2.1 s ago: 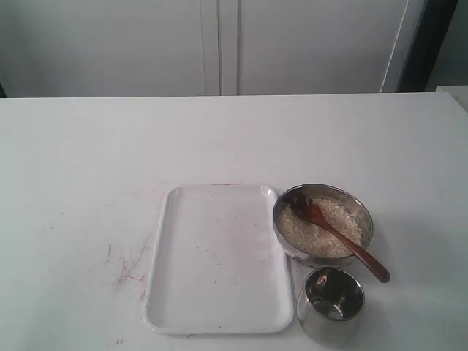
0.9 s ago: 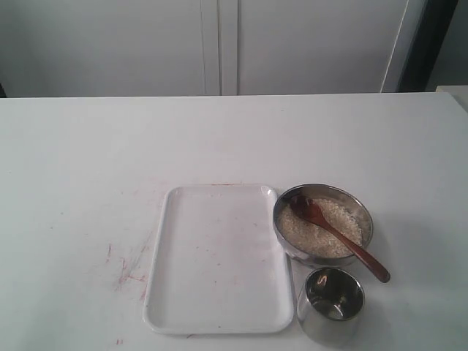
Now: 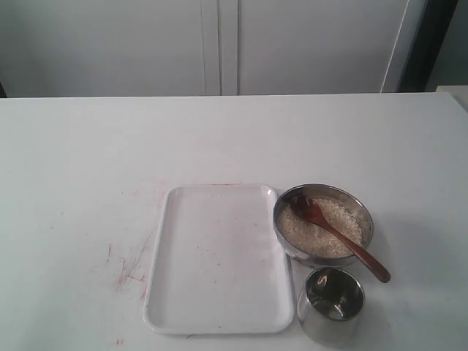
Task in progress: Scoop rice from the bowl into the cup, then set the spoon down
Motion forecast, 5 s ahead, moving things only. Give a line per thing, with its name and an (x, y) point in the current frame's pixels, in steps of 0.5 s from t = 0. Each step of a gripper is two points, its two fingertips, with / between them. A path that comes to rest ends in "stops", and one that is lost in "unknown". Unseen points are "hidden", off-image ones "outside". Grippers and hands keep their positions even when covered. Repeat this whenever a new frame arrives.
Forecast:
brown wooden spoon: (338, 236) (338, 236) (338, 236) (338, 236) (338, 236) (338, 236) (338, 236) (340, 235) (355, 205) (375, 151) (367, 165)
robot's right gripper: outside outside (355, 207)/(380, 198) (368, 252)/(398, 232) (374, 284)/(410, 257) (358, 271)/(391, 248) (356, 281)/(387, 260) (359, 286)/(382, 270) (385, 276)/(395, 269) (432, 205)/(445, 197) (414, 249)/(426, 237)

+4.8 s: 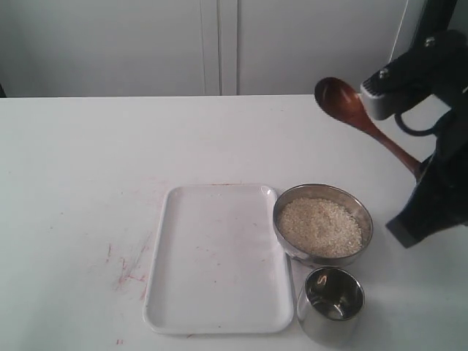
brown wooden spoon: (376, 134) (355, 212) (370, 200) (394, 155) (372, 184) (356, 230) (387, 243) (388, 174) (373, 208) hidden hidden
robot's right gripper: (421, 212)/(434, 201) (404, 289)/(417, 278) (390, 308)/(405, 298) outside (440, 228)/(447, 214) (407, 296)/(418, 284) (444, 317)/(456, 306) outside (445, 217)/(445, 203) (436, 209)/(435, 195) (430, 223)/(429, 209)

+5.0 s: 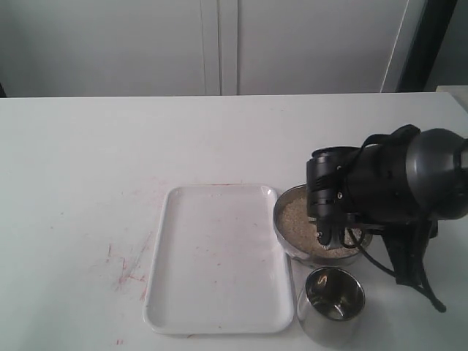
brown wooden spoon: hidden hidden (343, 229) (346, 204) (385, 211) (409, 280) (412, 286) (414, 292) (415, 291) (419, 275) (412, 273)
robot's right gripper: (430, 223)/(429, 209) (391, 260)/(394, 246) (400, 265)/(406, 253) (388, 261)/(397, 251) (430, 291)/(443, 280) outside/(467, 350) outside outside outside outside outside

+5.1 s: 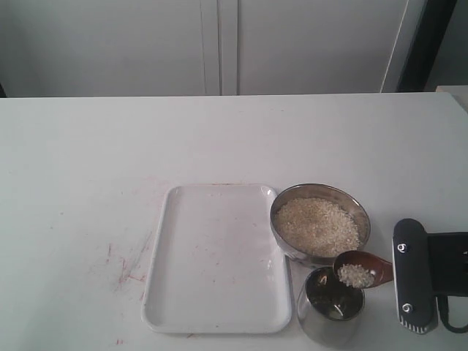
brown wooden spoon: (411, 273) (406, 267) (403, 257) (403, 254) (403, 240) (399, 224) (393, 209) (412, 218) (367, 252) (331, 249) (270, 131)
robot's right gripper: outside outside outside outside outside outside/(466, 187) outside/(467, 188) outside outside/(418, 346) outside (273, 194)/(291, 193)

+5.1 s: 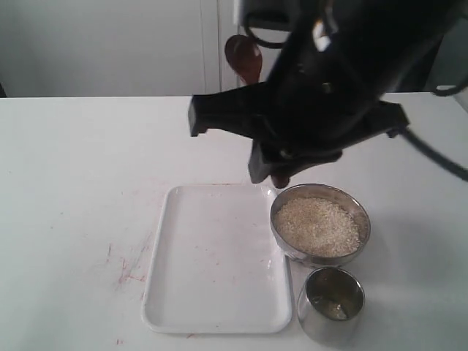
brown wooden spoon: (258, 108) (214, 185) (212, 219) (217, 246) (218, 250) (217, 246) (217, 258) stops
robot's right gripper: (253, 176)/(271, 176) (186, 234)/(200, 233) (198, 261)/(212, 260) (216, 297)/(230, 296) (209, 299)/(222, 299) (209, 291)/(222, 292) (205, 290)/(224, 290) (211, 270)/(221, 267) (250, 218)/(251, 217) (373, 241)/(373, 241) outside

